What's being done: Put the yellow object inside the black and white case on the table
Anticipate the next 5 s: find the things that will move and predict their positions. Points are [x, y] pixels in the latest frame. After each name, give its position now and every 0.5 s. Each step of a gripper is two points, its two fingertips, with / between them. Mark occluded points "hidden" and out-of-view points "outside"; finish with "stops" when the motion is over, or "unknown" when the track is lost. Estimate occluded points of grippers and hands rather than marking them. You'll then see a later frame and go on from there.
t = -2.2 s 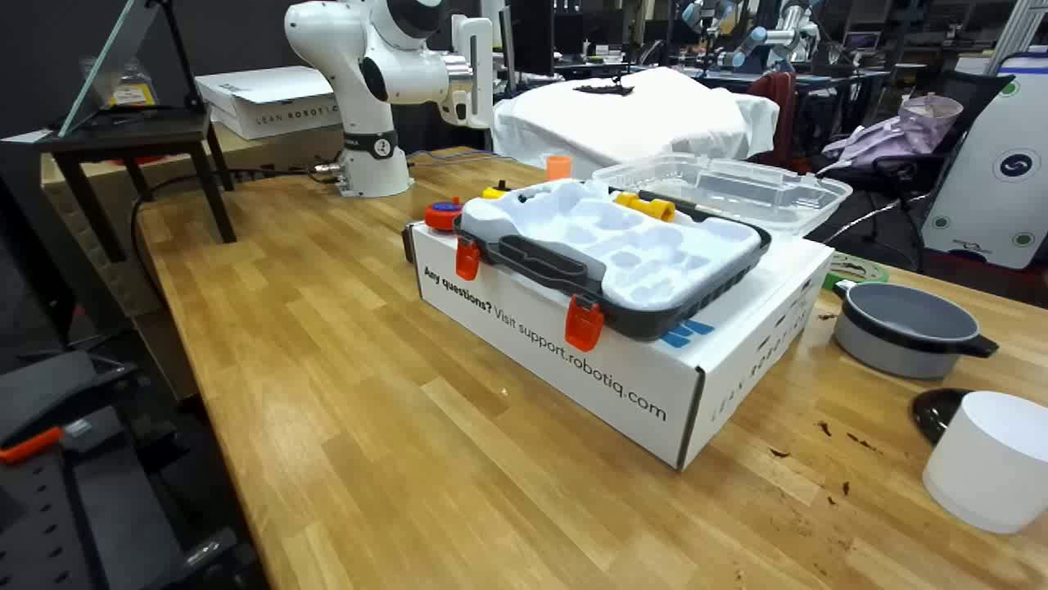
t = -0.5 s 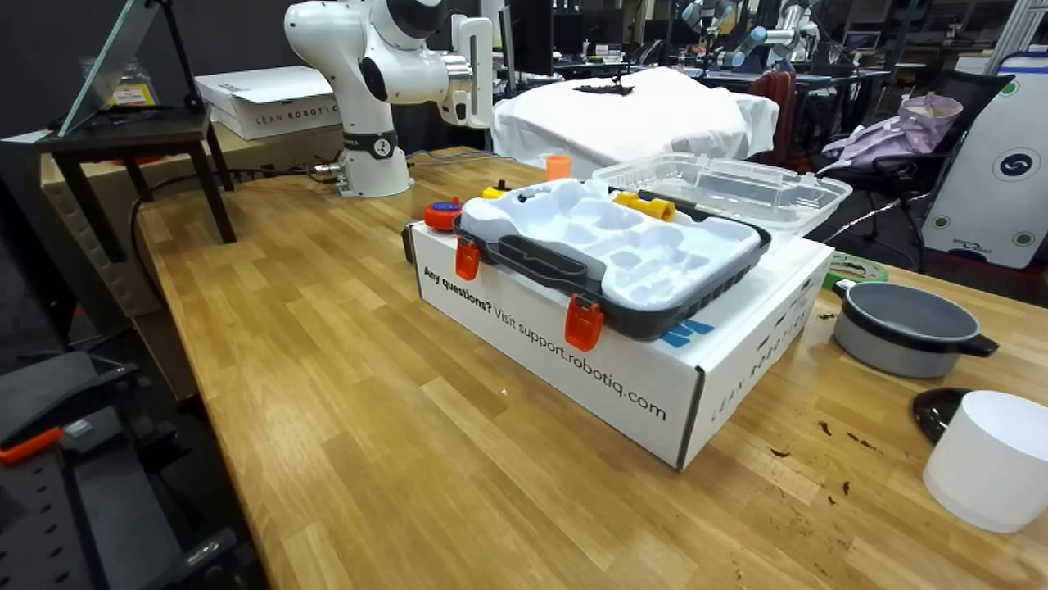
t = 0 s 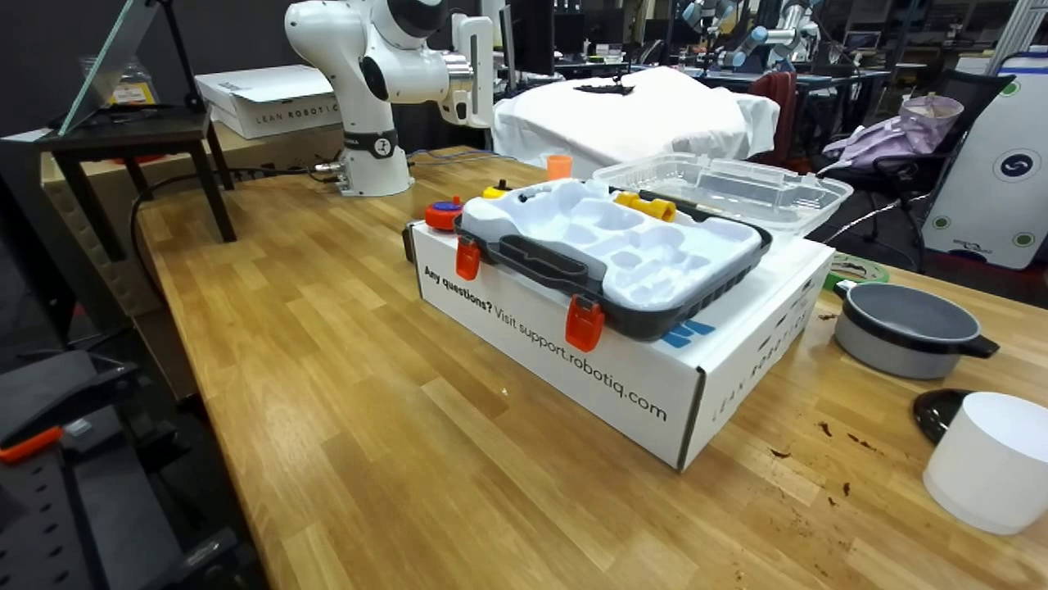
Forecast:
gripper: outside outside outside [447, 8]/[386, 19] [460, 84]/[408, 84] [466, 87]/[414, 86] [492, 66]/[437, 72] [504, 121]/[451, 122] [514, 158]/[462, 153] [520, 176]/[465, 169] [520, 183]/[464, 176]

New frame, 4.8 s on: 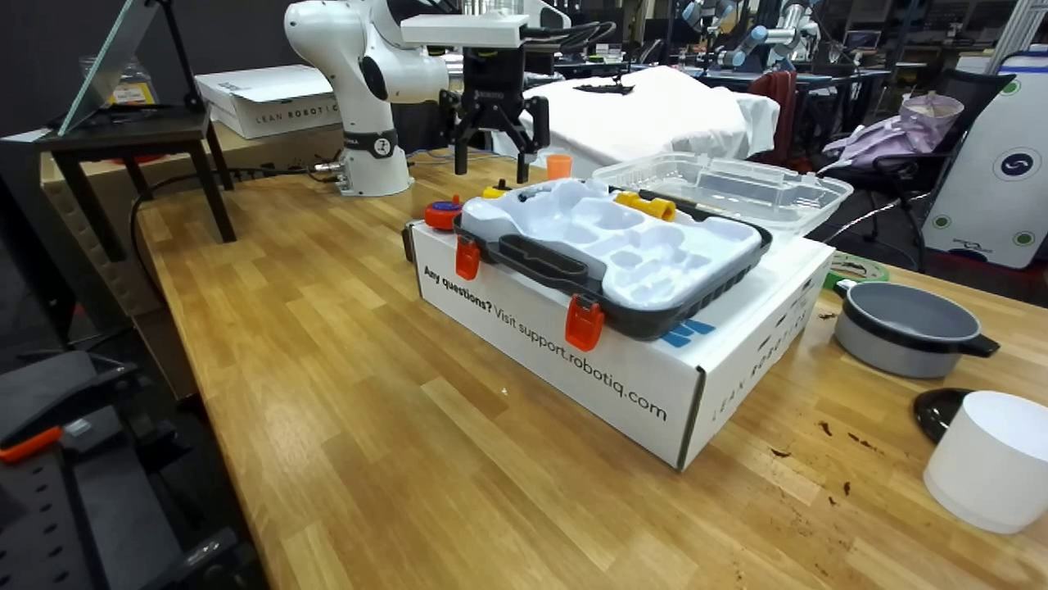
yellow toy tape measure: [499, 198] [499, 198] [499, 198] [499, 198] [499, 198] [499, 198] [496, 198] [495, 197] [496, 177] [503, 162] [521, 144]
gripper: [521, 183]/[464, 176] [521, 183]/[464, 176] [520, 182]/[463, 175] [525, 205]/[469, 198] [534, 193]/[477, 187] [528, 199]/[472, 192] [515, 205]/[481, 200] [512, 204]/[478, 199] [515, 180]/[480, 177] [523, 165]/[485, 163] [542, 146]/[499, 146]

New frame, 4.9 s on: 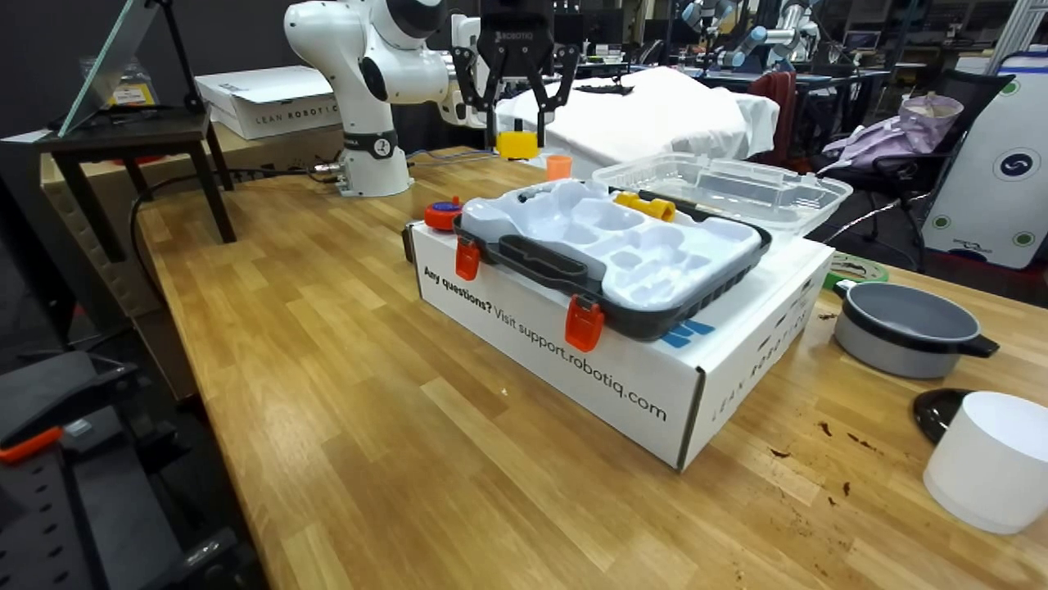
yellow toy tape measure: [518, 144] [542, 144] [560, 144] [563, 153] [567, 162] [569, 167] [570, 167] [553, 174] [531, 193] [526, 200] [526, 200]
gripper: [540, 147]/[497, 147] [566, 149]/[521, 149] [584, 149]/[537, 147] [581, 151]/[535, 149] [580, 164]/[533, 162] [590, 172]/[543, 170] [589, 172]/[542, 170] [574, 177]/[528, 175] [548, 200]/[503, 197] stops

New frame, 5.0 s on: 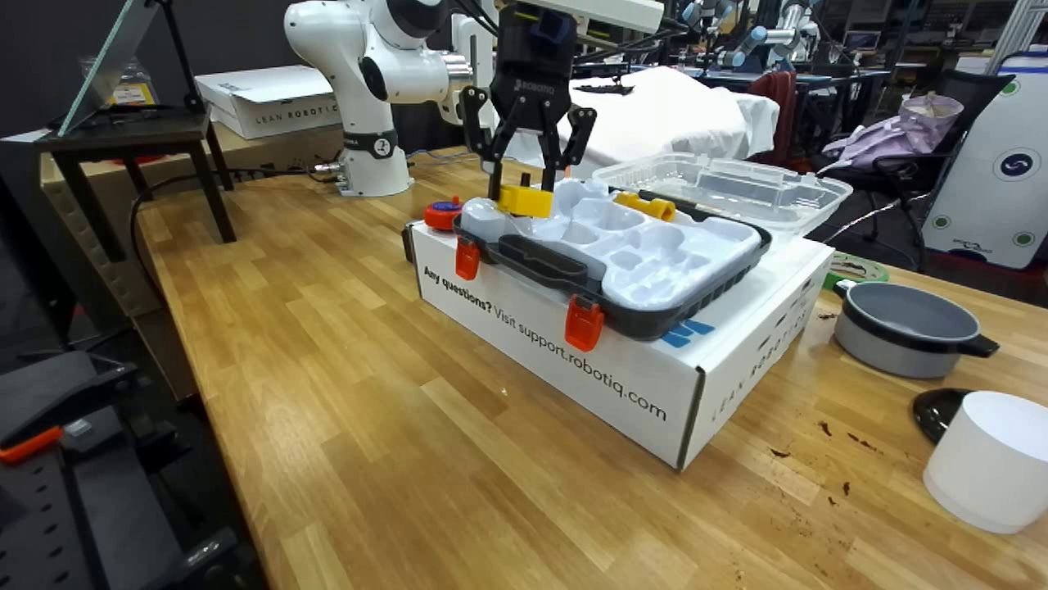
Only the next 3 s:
yellow toy tape measure: [526, 200] [532, 194] [539, 200] [542, 224] stops
gripper: [543, 205]/[498, 201] [550, 199]/[505, 196] [555, 205]/[512, 202] [573, 195]/[501, 190] [576, 183]/[503, 178] [532, 155]/[446, 146] [480, 146]/[374, 130]

